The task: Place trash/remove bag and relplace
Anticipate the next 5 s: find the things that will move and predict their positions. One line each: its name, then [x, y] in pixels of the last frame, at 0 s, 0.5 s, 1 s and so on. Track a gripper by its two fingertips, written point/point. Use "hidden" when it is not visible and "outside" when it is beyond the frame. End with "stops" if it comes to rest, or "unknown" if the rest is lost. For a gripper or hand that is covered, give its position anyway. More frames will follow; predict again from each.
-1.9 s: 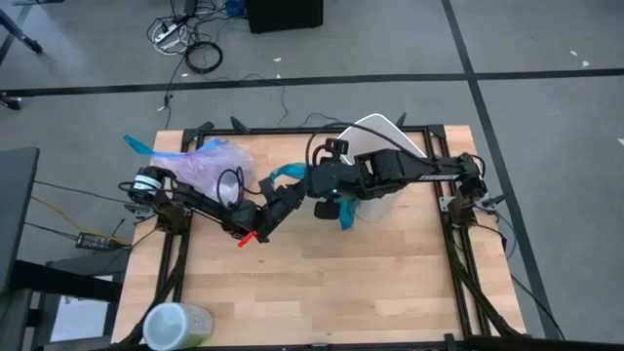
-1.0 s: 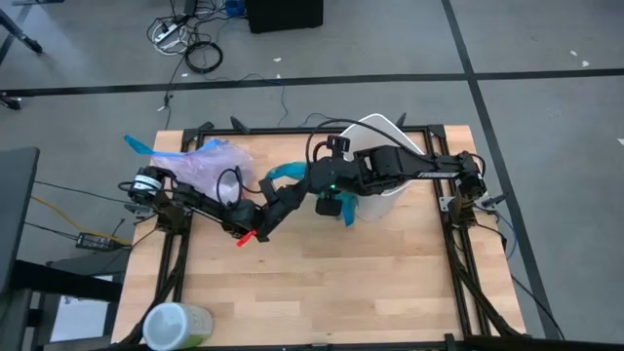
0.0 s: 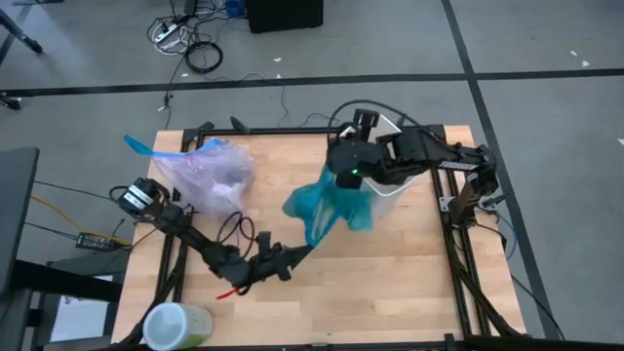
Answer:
teal plastic trash bag: [328, 203] [329, 168] [329, 156] [330, 157] [331, 160] [332, 162] [332, 164] [333, 165] [332, 166] [330, 159] [329, 139]
robot's left gripper: [312, 247]/[312, 247] [295, 238]/[295, 238] [298, 208]/[297, 208] [294, 178]/[288, 176] [304, 182]/[298, 183] [294, 182]/[288, 182] [273, 176]/[282, 193] [296, 178]/[298, 192] [302, 167]/[305, 179] [298, 183]/[298, 183] [280, 219]/[281, 219]
robot's right gripper: [337, 137]/[337, 137] [359, 110]/[359, 110] [361, 112]/[361, 112] [361, 113]/[361, 113] [359, 115]/[359, 115] [358, 118]/[358, 118] [354, 123]/[354, 123] [354, 123]/[354, 123] [353, 124]/[353, 124] [356, 119]/[356, 119] [363, 105]/[363, 105]

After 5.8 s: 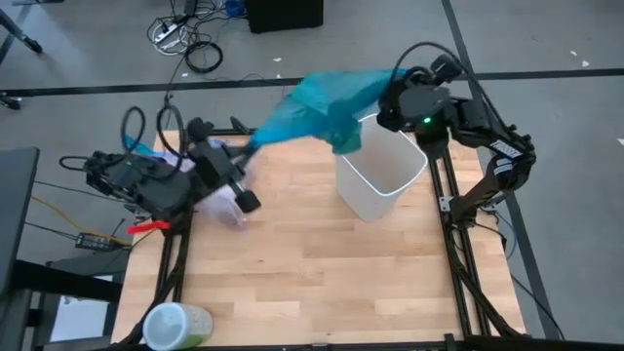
teal plastic trash bag: [327, 107] [340, 115] [354, 121] [366, 124] [379, 127] [392, 129] [394, 127] [389, 122] [383, 116] stops
robot's left gripper: [263, 144]/[263, 144] [313, 143]/[313, 143] [331, 86]/[331, 86] [355, 80]/[355, 80] [338, 67]/[338, 67] [349, 79]/[349, 79] [362, 94]/[362, 94] [352, 78]/[352, 78] [353, 82]/[353, 82] stops
robot's right gripper: [405, 63]/[405, 63] [415, 55]/[415, 55] [439, 42]/[439, 42] [446, 37]/[446, 37] [420, 73]/[431, 61] [452, 23]/[472, 11] [465, 12]/[482, 2] [452, 51]/[468, 37] [403, 115]/[412, 99] [396, 132]/[408, 114] [392, 164]/[401, 150]

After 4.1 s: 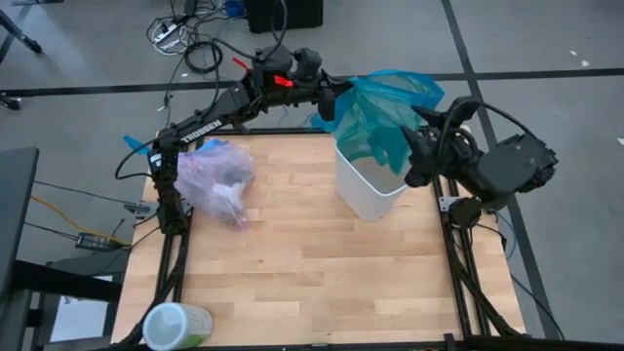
teal plastic trash bag: [382, 115] [382, 115] [381, 117] [380, 120] [379, 123] [378, 124] [378, 124] [377, 121] [373, 119] [366, 121] [372, 116]
robot's left gripper: [353, 83]/[353, 83] [353, 82]/[353, 82] [355, 83]/[355, 83] [355, 89]/[355, 89] [355, 89]/[355, 89] [354, 92]/[354, 92] [352, 87]/[353, 87] [353, 86]/[353, 86] [351, 73]/[351, 73] [342, 59]/[342, 59] [343, 63]/[343, 63]
robot's right gripper: [402, 118]/[413, 101] [392, 138]/[403, 121] [391, 182]/[398, 169] [403, 263]/[402, 257] [381, 204]/[379, 200] [379, 165]/[379, 155] [379, 166]/[379, 148] [379, 148]/[380, 139] [377, 170]/[377, 170] [398, 249]/[398, 249] [393, 206]/[394, 202]

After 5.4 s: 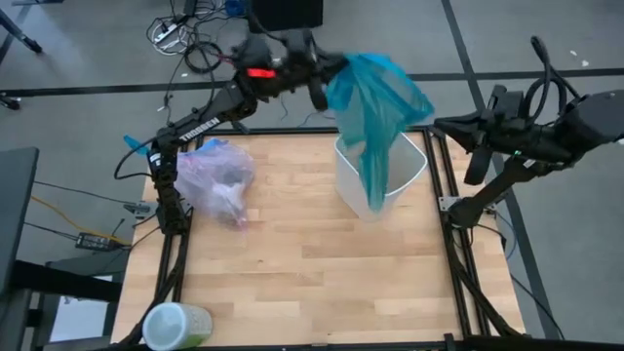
teal plastic trash bag: [376, 113] [373, 99] [369, 85] [366, 83] [362, 98] [349, 105] [340, 90] [332, 78] [335, 81] [346, 87] [333, 85]
robot's left gripper: [354, 56]/[354, 57] [359, 51]/[359, 51] [348, 25]/[348, 25] [346, 23]/[346, 23] [349, 39]/[348, 39] [343, 49]/[343, 49] [329, 30]/[329, 31] outside [340, 9]/[340, 9] [354, 25]/[354, 25] [326, 18]/[325, 18]
robot's right gripper: [434, 122]/[434, 122] [440, 98]/[440, 98] [440, 101]/[440, 101] [393, 145]/[403, 133] [352, 153]/[362, 137] [370, 134]/[383, 118] [384, 129]/[396, 112] [387, 131]/[397, 115] [419, 121]/[428, 106] [414, 133]/[422, 117] [386, 123]/[400, 103]

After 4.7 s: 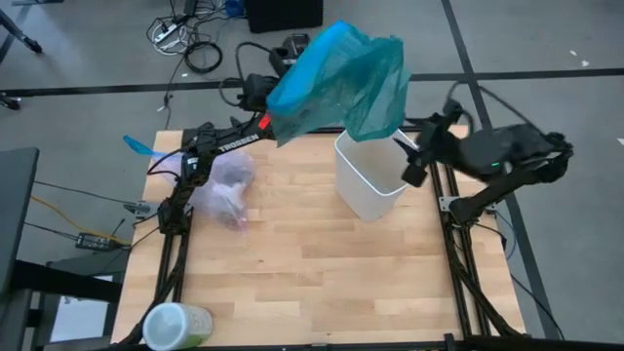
teal plastic trash bag: [345, 86] [326, 84] [327, 88] [327, 90] [324, 86] [331, 89] [359, 107] [387, 125] [393, 129] [388, 130] [383, 135]
robot's left gripper: [341, 25]/[341, 25] [326, 19]/[326, 19] [327, 21]/[327, 21] [331, 25]/[331, 25] [332, 29]/[331, 29] [331, 42]/[331, 42] [395, 97]/[395, 97] [385, 104]/[385, 104] [370, 92]/[370, 92] [356, 99]/[356, 99] [359, 115]/[359, 115]
robot's right gripper: [396, 135]/[406, 117] [377, 131]/[390, 108] [363, 144]/[374, 120] [362, 153]/[370, 129] [339, 142]/[351, 123] [376, 104]/[376, 104] [424, 94]/[424, 94] [411, 114]/[411, 114] [419, 119]/[422, 116] [420, 124]/[429, 116] [441, 98]/[442, 97]

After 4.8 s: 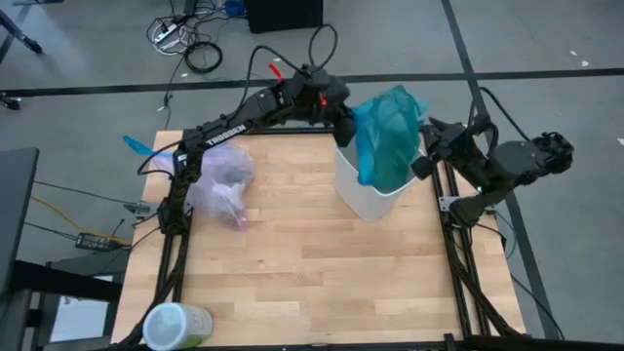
teal plastic trash bag: [389, 137] [376, 133] [366, 136] [367, 137] [374, 142] [378, 145] [378, 144] stops
robot's left gripper: [359, 114]/[359, 114] [353, 112]/[353, 112] [346, 112]/[346, 112] [345, 108]/[345, 108] [364, 128]/[364, 128] [371, 129]/[371, 129] [372, 124]/[372, 124] [374, 125]/[374, 125] [375, 121]/[375, 122] [379, 126]/[379, 126] [379, 128]/[380, 128]
robot's right gripper: [423, 119]/[430, 113] [428, 95]/[428, 95] [378, 135]/[378, 135] [393, 129]/[393, 129] [407, 122]/[408, 121] [386, 141]/[392, 126] [372, 145]/[379, 129] [377, 137]/[383, 126] [370, 143]/[375, 132] [373, 132]/[377, 122] [379, 119]/[379, 119]

